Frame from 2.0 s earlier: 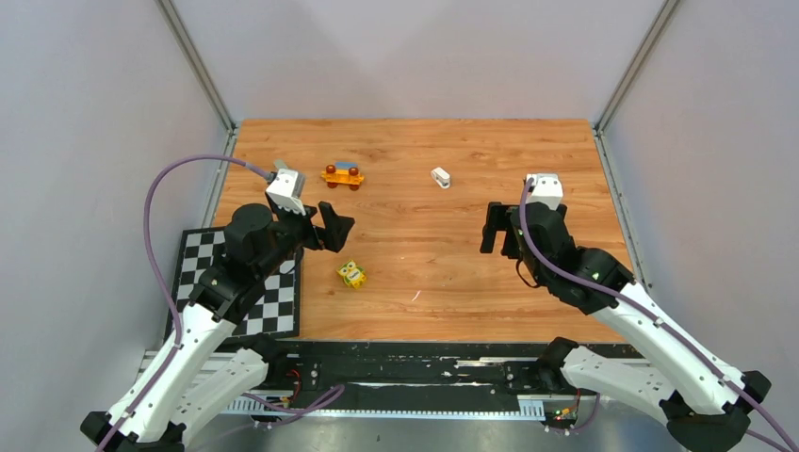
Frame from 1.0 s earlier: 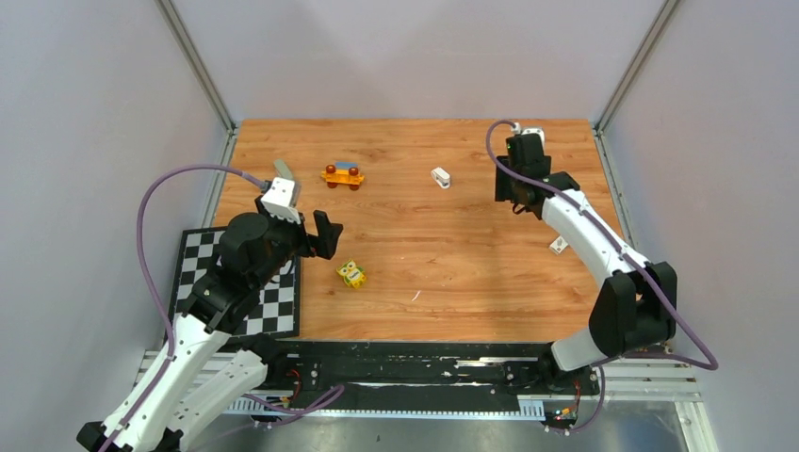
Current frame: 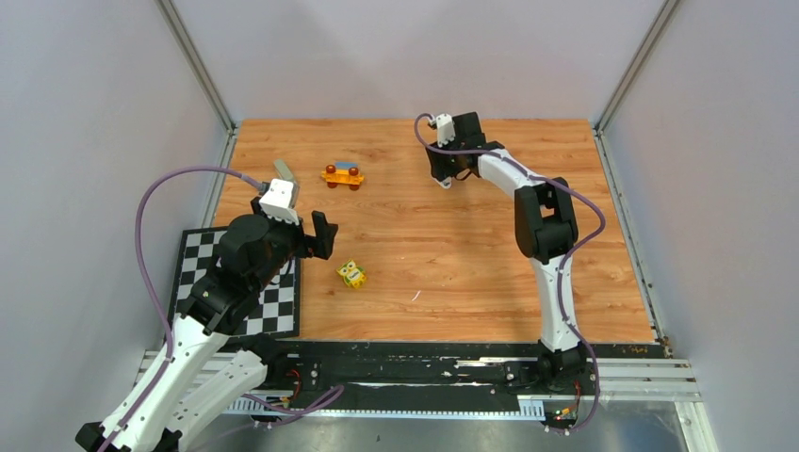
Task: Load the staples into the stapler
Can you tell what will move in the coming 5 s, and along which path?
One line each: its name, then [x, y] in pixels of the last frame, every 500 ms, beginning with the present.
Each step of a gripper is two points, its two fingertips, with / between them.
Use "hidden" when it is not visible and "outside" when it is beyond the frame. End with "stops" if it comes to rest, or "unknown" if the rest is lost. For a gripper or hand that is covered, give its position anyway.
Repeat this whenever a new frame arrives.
small white stapler: [441, 177] [442, 180] [437, 182] [416, 226] [410, 224] [411, 224] [414, 227] [422, 231] [425, 238] [426, 234] [425, 213]
robot's left gripper: [298, 215]/[337, 224] [297, 215]/[335, 223] [326, 220]/[356, 227] [364, 219]/[386, 229] [384, 221]/[401, 233] [393, 227]/[408, 236] [402, 234]/[415, 242] [408, 237]/[409, 238] [407, 237]/[408, 239] [407, 232]/[408, 234] [410, 225]/[411, 226]
robot's right gripper: [433, 175]/[446, 168] [440, 179]/[444, 176] [437, 180]/[443, 178] [417, 224]/[423, 223] [411, 221]/[417, 221] [412, 223]/[417, 224] [412, 228]/[418, 229] [424, 234]/[429, 234] [429, 248]/[434, 246] [431, 247]/[437, 245] [424, 220]/[448, 218]

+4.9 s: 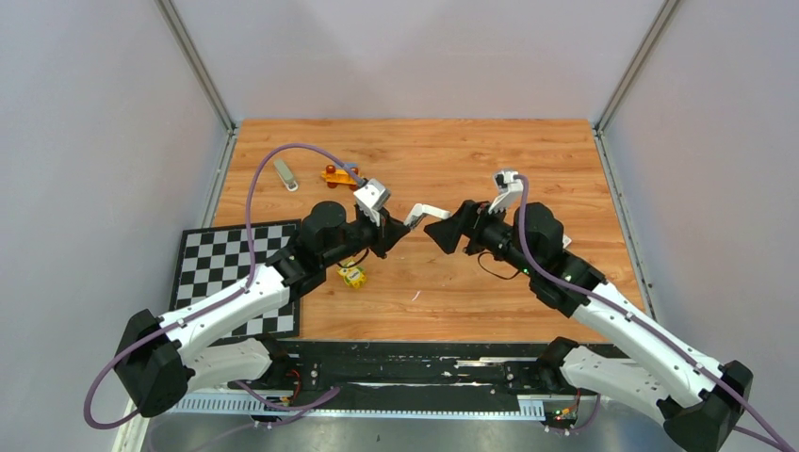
small white stapler: [426, 215] [423, 209] [426, 210] [452, 212] [473, 217] stops
robot's left gripper: [409, 227]/[410, 228] [413, 223]/[414, 224] [414, 223]/[415, 224] [388, 224]/[417, 238] [357, 233]/[390, 247] [354, 237]/[387, 251] [353, 240]/[387, 254] [353, 241]/[387, 254] [337, 232]/[373, 236] [289, 185]/[319, 174] [281, 175]/[302, 166]
robot's right gripper: [426, 226]/[450, 222] [416, 209]/[435, 211] [419, 202]/[426, 203] [439, 202]/[447, 202] [475, 219]/[483, 220] [471, 221]/[479, 221] [470, 225]/[479, 225] [467, 221]/[484, 223] [471, 219]/[490, 220] [451, 225]/[483, 223] [449, 224]/[481, 220]

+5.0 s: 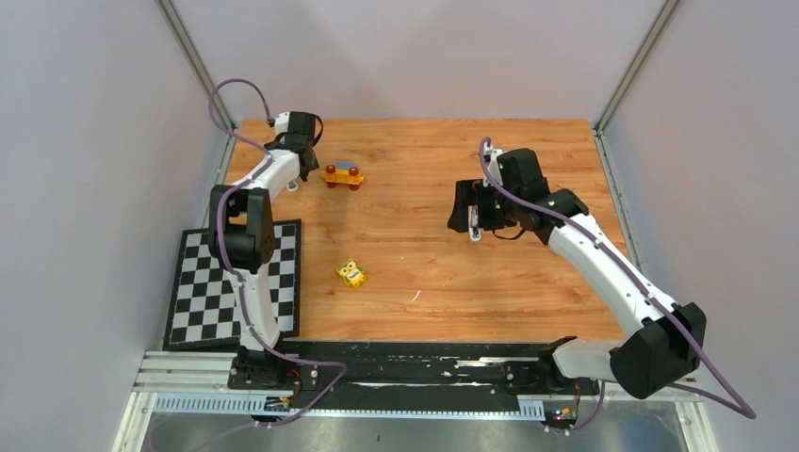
grey-green and white stapler: [286, 175] [286, 175] [291, 175] [307, 147] [346, 172] [377, 189] [379, 194] [381, 203] [384, 219] [386, 219] [387, 207]
robot's left gripper: [281, 175]/[301, 167] [280, 182]/[297, 175] [286, 177]/[295, 173] [298, 153]/[306, 149] [336, 184]/[343, 181] [365, 200]/[371, 199] [368, 206]/[374, 205] [364, 211]/[371, 211] [354, 198]/[362, 198] [356, 192]/[368, 192] [344, 187]/[369, 187]
robot's right gripper: [449, 224]/[481, 220] [448, 221]/[480, 217] [451, 219]/[485, 215] [450, 207]/[480, 208] [411, 212]/[423, 211] [383, 218]/[392, 217] [383, 218]/[390, 218] [388, 225]/[389, 225] [390, 248]/[391, 248] [392, 249]/[393, 249] [390, 239]/[391, 239]

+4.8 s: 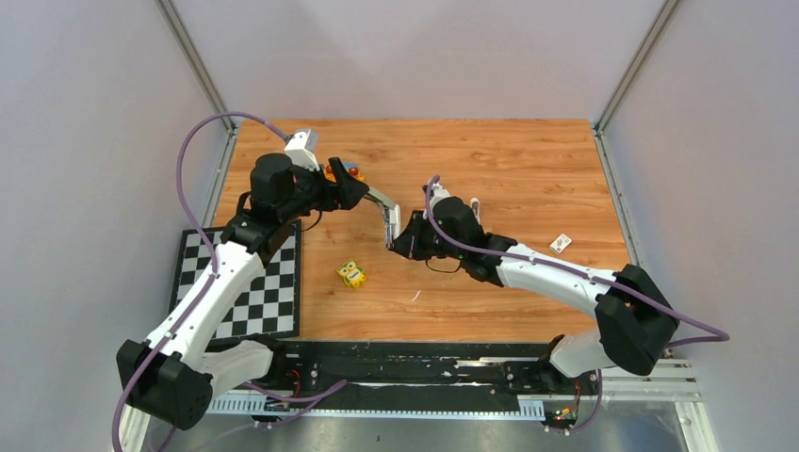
grey-green and white stapler: [387, 214] [386, 193] [386, 190] [388, 190] [388, 195] [399, 200] [404, 204] stops
robot's left gripper: [341, 185]/[367, 186] [368, 195]/[386, 195] [384, 201]/[399, 202] [392, 202]/[396, 203] [390, 204]/[395, 204] [397, 209]/[402, 209] [402, 210]/[407, 210] [398, 213]/[409, 213] [389, 188]/[410, 188] [363, 216]/[396, 226] [359, 230]/[390, 244]
robot's right gripper: [391, 246]/[392, 245] [387, 229]/[388, 229] [387, 228]/[388, 228] [386, 228]/[389, 229] [401, 239]/[430, 243] [444, 245]/[476, 250] [454, 248]/[488, 253] [460, 250]/[496, 255] [503, 234]/[538, 249] [541, 232]/[573, 250] [544, 238]/[574, 254]

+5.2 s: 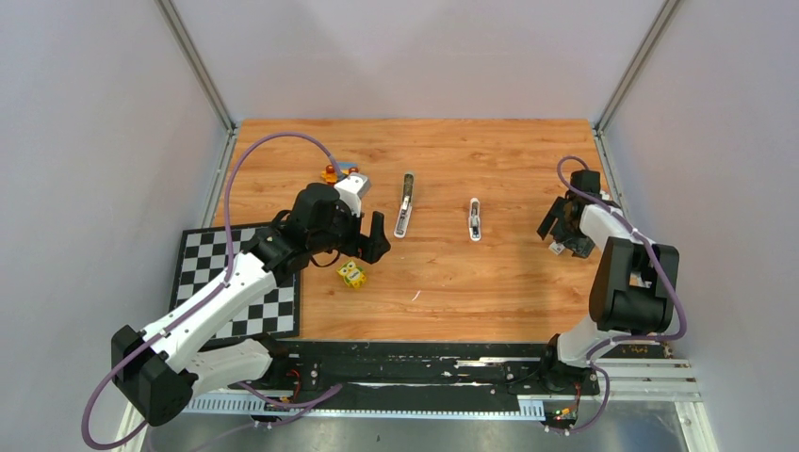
small white staple box: [561, 243] [561, 243] [559, 243] [557, 243] [541, 241] [470, 270] [442, 287] stops
robot's left gripper: [358, 232]/[389, 245] [357, 231]/[389, 245] [357, 231]/[388, 245] [356, 231]/[388, 245] [353, 231]/[385, 243] [346, 246]/[373, 245] [349, 257]/[373, 253] [359, 263]/[379, 262] [398, 268]/[408, 267] [412, 270]/[419, 268] [419, 277]/[425, 275]
robot's right gripper: [546, 238]/[573, 253] [546, 241]/[568, 253] [547, 235]/[566, 244] [549, 238]/[563, 244] [537, 237]/[547, 240] [454, 266]/[462, 262] [432, 291]/[439, 282] [433, 276]/[446, 270] [438, 283]/[457, 284] [435, 283]/[452, 272] [431, 294]/[444, 278]

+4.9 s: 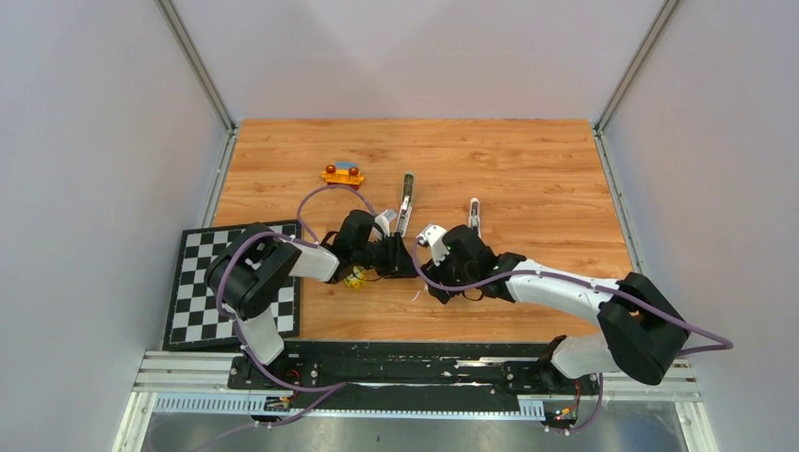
robot's left gripper: [417, 275]/[423, 273] [423, 281]/[429, 279] [426, 283]/[431, 281] [427, 288]/[431, 285] [428, 286]/[433, 284] [425, 289]/[430, 287] stops
robot's right gripper: [430, 291]/[443, 276] [432, 295]/[443, 281] [432, 297]/[440, 285] [430, 295]/[438, 284] [430, 296]/[439, 284] [432, 298]/[439, 288] [430, 299]/[436, 290] stops

